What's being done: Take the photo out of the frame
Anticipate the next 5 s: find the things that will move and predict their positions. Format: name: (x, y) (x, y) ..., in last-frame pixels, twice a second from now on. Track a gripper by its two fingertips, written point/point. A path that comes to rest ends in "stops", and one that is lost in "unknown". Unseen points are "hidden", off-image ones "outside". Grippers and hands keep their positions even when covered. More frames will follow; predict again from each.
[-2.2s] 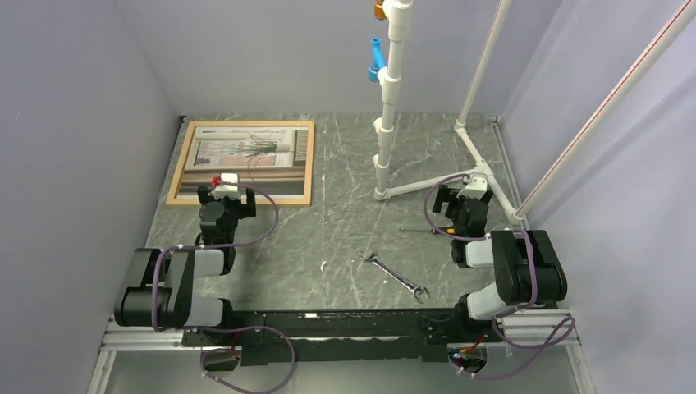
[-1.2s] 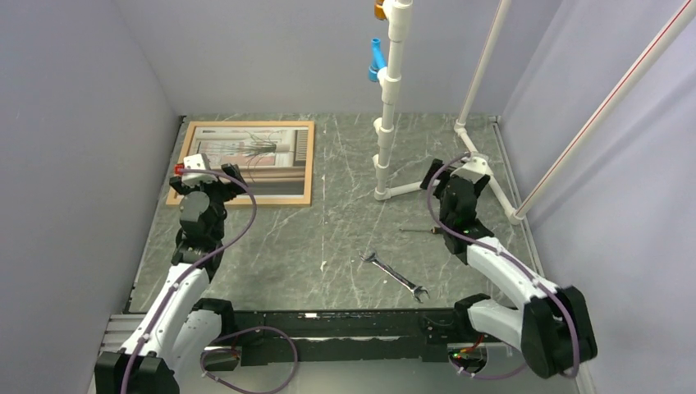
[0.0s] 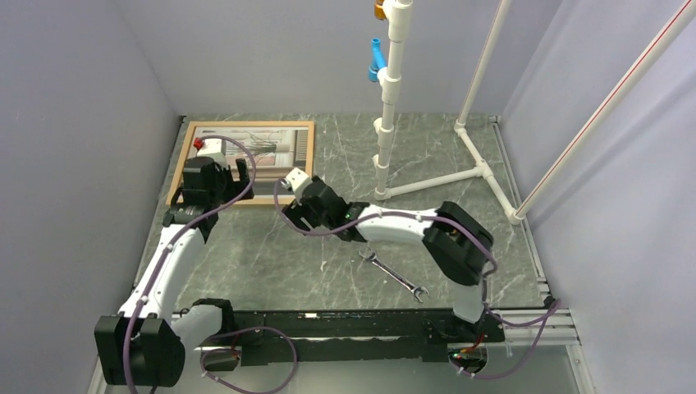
wooden picture frame: (246, 161) (246, 161) (246, 161) (246, 161) (246, 161) (246, 161) (246, 161) (247, 161) (256, 167) (262, 175) (265, 182)
robot's left gripper: (217, 186)/(249, 182) (216, 198)/(240, 185) (224, 202)/(244, 187) (225, 200)/(242, 184) (237, 230)/(246, 208) (240, 241)/(242, 215) (240, 242)/(242, 216) (240, 243)/(243, 216) (250, 239)/(253, 213) (252, 245)/(255, 220) (252, 241)/(257, 218)
robot's right gripper: (297, 218)/(315, 199) (287, 201)/(295, 189) (289, 210)/(294, 199) (289, 205)/(291, 200) (288, 205)/(289, 202) (292, 223)/(292, 222) (284, 210)/(292, 190) (288, 206)/(290, 201) (285, 217)/(287, 211) (287, 236)/(289, 231) (289, 241)/(291, 237)

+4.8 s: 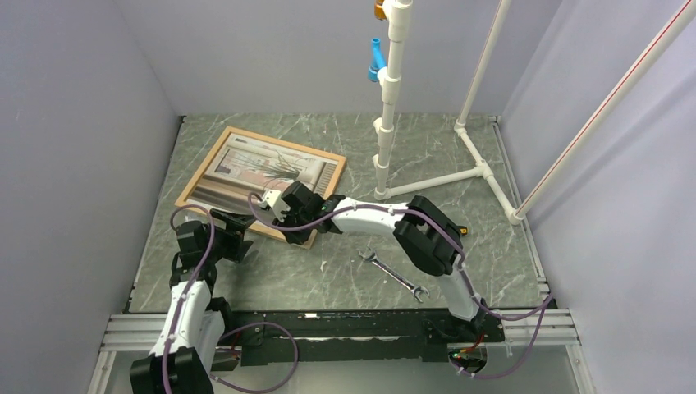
wooden picture frame: (264, 182) (265, 184) (265, 184) (266, 184) (263, 183) (261, 192) (260, 203) (251, 205) (248, 183) (255, 167) (265, 163)
robot's left gripper: (251, 241)/(256, 217) (256, 239)/(261, 217) (258, 235)/(263, 218) (260, 230)/(261, 226) (250, 225)/(252, 220) (242, 228)/(244, 223) (238, 236)/(240, 230) (227, 228)/(230, 222) (204, 221)/(221, 206) (196, 225)/(216, 211) (203, 229)/(222, 215)
robot's right gripper: (288, 241)/(291, 236) (287, 241)/(290, 236) (288, 242)/(290, 237) (288, 242)/(291, 237) (287, 242)/(297, 221) (301, 275)/(310, 242) (292, 264)/(302, 236) (282, 254)/(285, 243) (290, 223)/(295, 212) (304, 178)/(309, 171) (314, 178)/(318, 177)

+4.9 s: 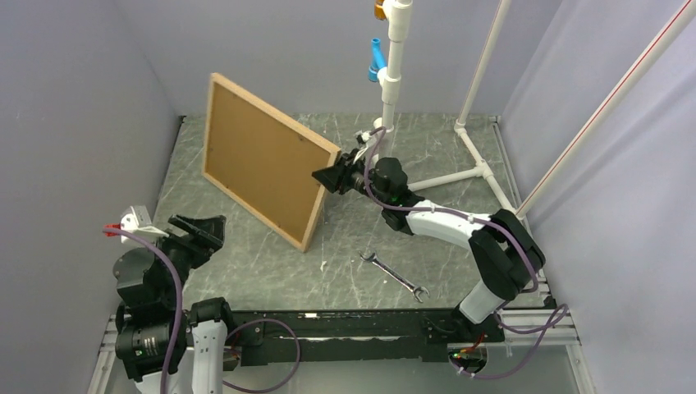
wooden picture frame: (264, 162) (270, 169) (283, 184) (281, 185) (281, 188) (284, 203) stops
black and yellow screwdriver: hidden hidden (437, 230) (437, 230) (437, 230) (437, 230) (437, 230) (437, 230) (437, 230) (441, 229) (418, 222)
robot's left gripper: (203, 229)/(222, 215) (208, 225)/(228, 211) (214, 189)/(232, 177) (219, 195)/(237, 188) (217, 193)/(235, 187) (215, 192)/(234, 186) (215, 192)/(233, 186) (221, 190)/(241, 186) (228, 188)/(248, 187) (229, 188)/(249, 187) (248, 187)/(264, 188)
robot's right gripper: (312, 174)/(317, 172) (319, 188)/(323, 189) (331, 214)/(335, 217) (323, 215)/(327, 219) (318, 227)/(322, 231) (319, 249)/(338, 256) (327, 266)/(353, 267) (394, 212)/(419, 227) (438, 219)/(455, 244) (447, 226)/(455, 237) (434, 223)/(437, 225)

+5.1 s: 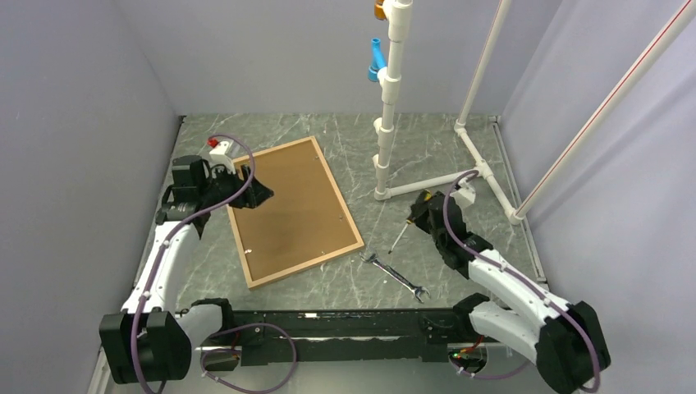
black and yellow screwdriver: (411, 220) (356, 218) (336, 205) (327, 199) (327, 205) (331, 210) (337, 215) (342, 220) (346, 201) (343, 187) hidden
robot's left gripper: (259, 189)/(273, 192) (308, 185)/(319, 194) (331, 210)/(337, 225) (328, 217)/(328, 217) (324, 218)/(324, 219) (328, 234)/(328, 234) (328, 237)/(328, 237) (322, 224)/(326, 241) (258, 182)/(280, 186) (220, 199)/(237, 190) (225, 210)/(237, 203)
robot's right gripper: (416, 207)/(419, 209) (357, 200)/(361, 201) (334, 186)/(338, 187) (328, 189)/(340, 190) (341, 207)/(366, 196) (330, 216)/(347, 206) (328, 225)/(337, 220) (334, 224)/(341, 220) (342, 199)/(351, 197) (328, 184)/(337, 182) (326, 179)/(335, 177)

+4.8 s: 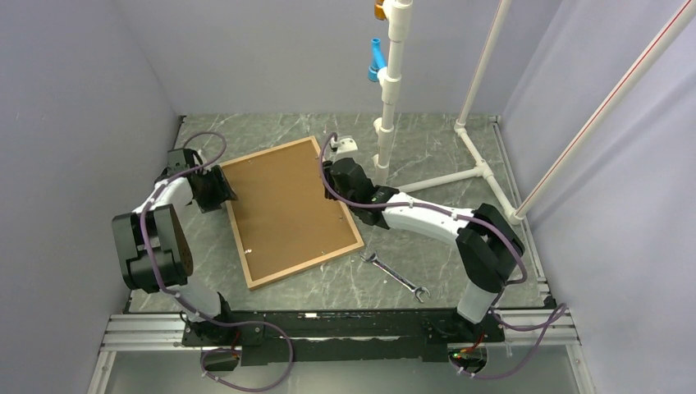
black and yellow screwdriver: hidden hidden hidden hidden hidden hidden hidden (299, 212) (278, 242) (261, 257) (254, 257)
robot's right gripper: (325, 180)/(335, 178) (329, 177)/(338, 175) (327, 175)/(336, 172) (319, 172)/(328, 169) (320, 167)/(328, 165) (317, 167)/(326, 165) (314, 165)/(322, 162) (290, 196)/(298, 191) (268, 252)/(276, 244) (262, 266)/(270, 258) (260, 266)/(268, 258)

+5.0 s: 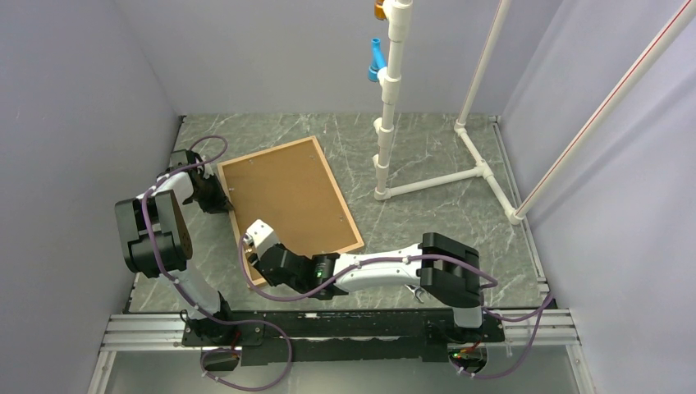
black and yellow screwdriver: (254, 257) (251, 256) (247, 246) (254, 224) (250, 202) (242, 195) (236, 192) (238, 185) hidden hidden hidden
robot's right gripper: (260, 266)/(268, 258) (257, 266)/(265, 258) (257, 259)/(265, 252) (255, 240)/(263, 233) (250, 198)/(259, 193) (241, 204)/(250, 199) (239, 203)/(247, 198) (241, 195)/(250, 191) (244, 174)/(252, 170) (250, 172)/(258, 168) (254, 173)/(262, 170)

